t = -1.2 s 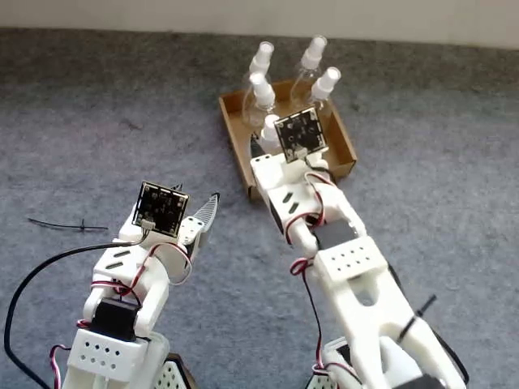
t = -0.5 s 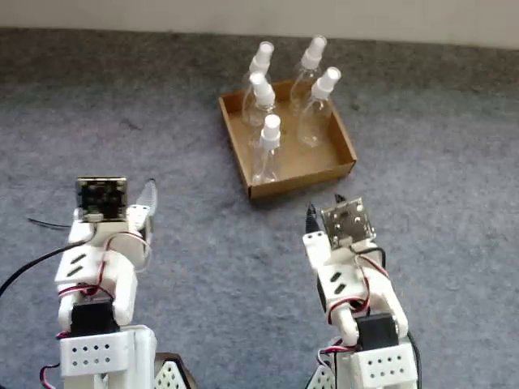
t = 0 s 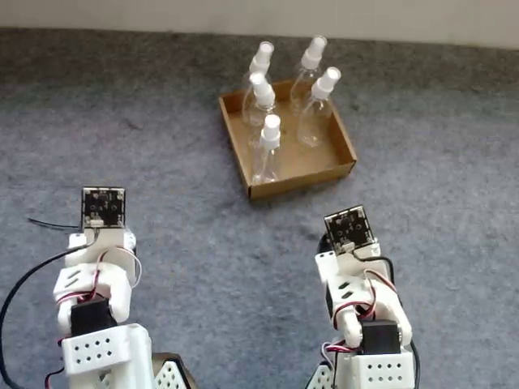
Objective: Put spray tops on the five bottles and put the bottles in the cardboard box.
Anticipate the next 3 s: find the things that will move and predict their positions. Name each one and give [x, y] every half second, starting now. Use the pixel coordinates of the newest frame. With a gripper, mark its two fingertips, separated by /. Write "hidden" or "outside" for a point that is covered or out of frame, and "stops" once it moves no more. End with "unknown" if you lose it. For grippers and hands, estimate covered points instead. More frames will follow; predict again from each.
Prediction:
left gripper: [99, 218]/[118, 217] [110, 235]/[128, 234] [122, 252]/[137, 250] stops
right gripper: [327, 233]/[337, 230] [328, 255]/[338, 252] [328, 277]/[338, 274] stops

